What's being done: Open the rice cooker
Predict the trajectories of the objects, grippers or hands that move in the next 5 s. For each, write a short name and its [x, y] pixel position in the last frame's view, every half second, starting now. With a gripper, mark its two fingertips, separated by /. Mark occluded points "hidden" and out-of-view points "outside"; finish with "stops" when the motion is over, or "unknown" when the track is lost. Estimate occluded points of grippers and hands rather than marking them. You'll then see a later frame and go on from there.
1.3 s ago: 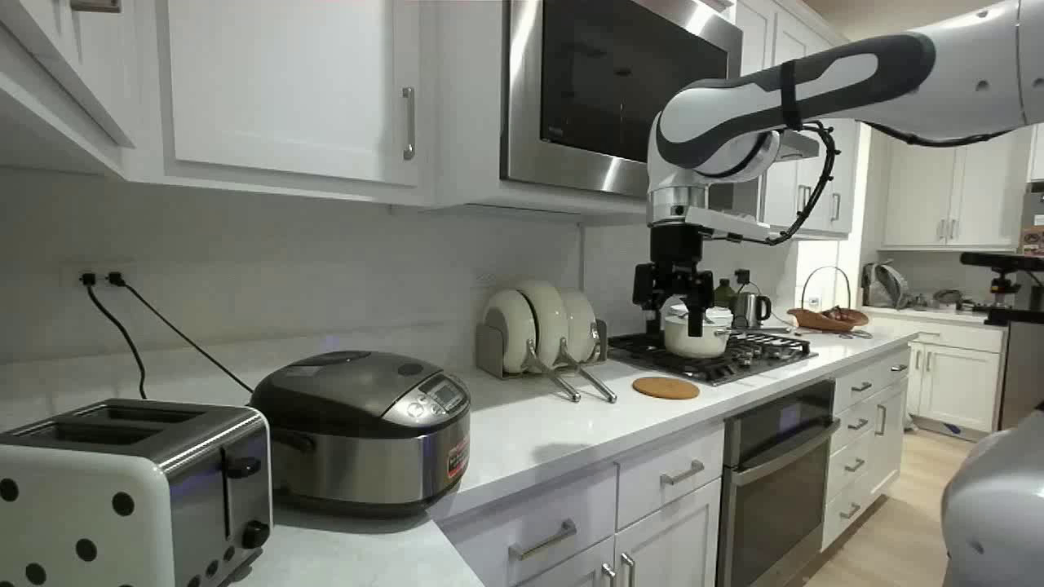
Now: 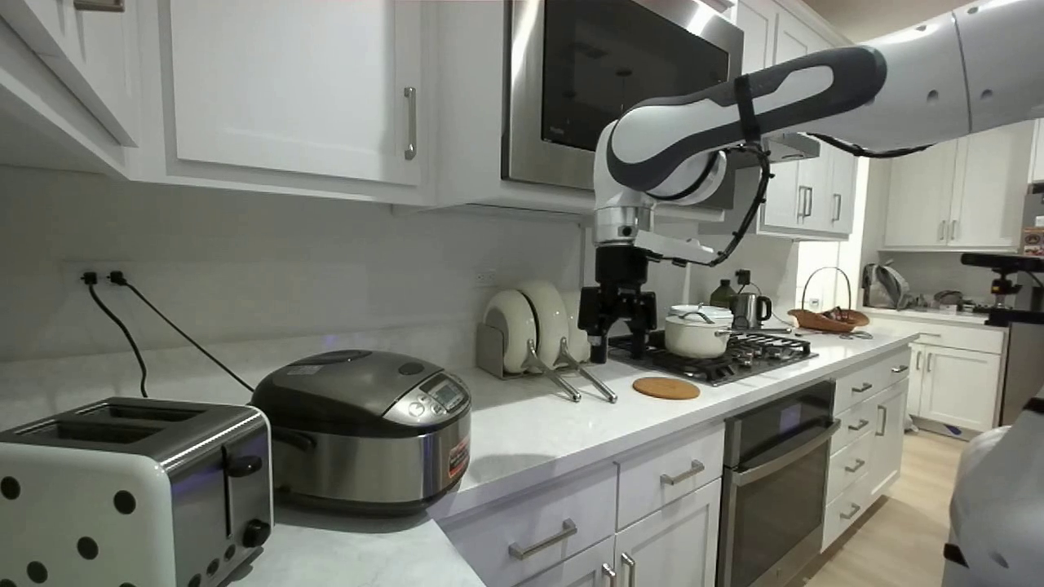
gripper: [633, 360]/[597, 363] [580, 366]/[545, 371] [537, 374]/[520, 377] [493, 367]/[493, 367] [456, 358]/[456, 359] [436, 356]/[435, 356] [422, 358]/[422, 358] [417, 362]/[417, 362] stops

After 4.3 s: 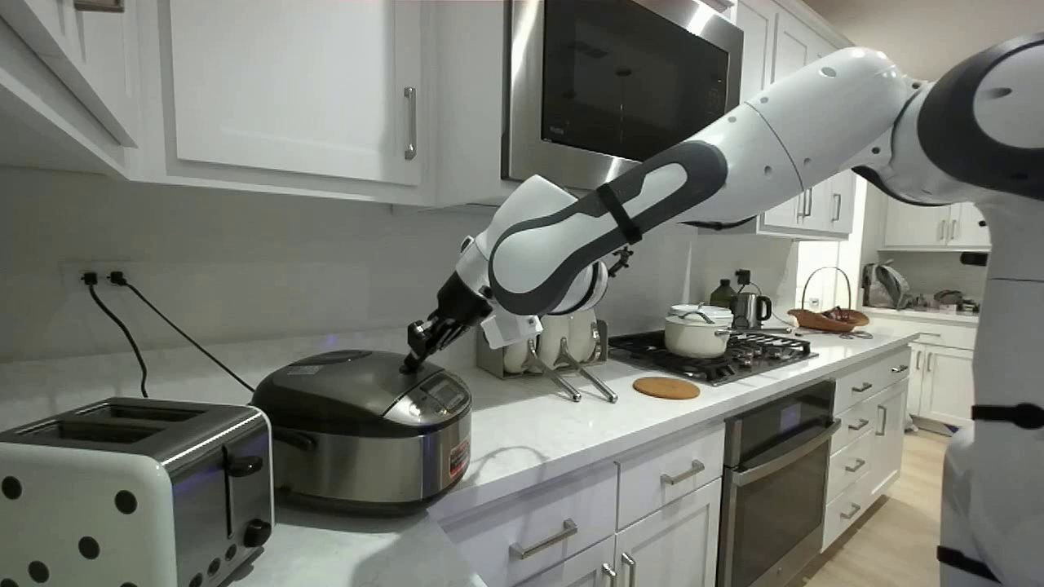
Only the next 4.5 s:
dark rice cooker lid: [346, 388] [346, 388] [346, 388] [345, 386] [326, 358] [308, 330] [297, 313] stops
gripper: [411, 364]/[411, 364] [412, 362]/[411, 363] [412, 363]/[411, 363] [411, 365]/[411, 365] [410, 354]/[409, 354] [411, 300]/[411, 300] [442, 279]/[442, 279] [472, 284]/[472, 284] [501, 302]/[501, 302] [529, 309]/[520, 314]

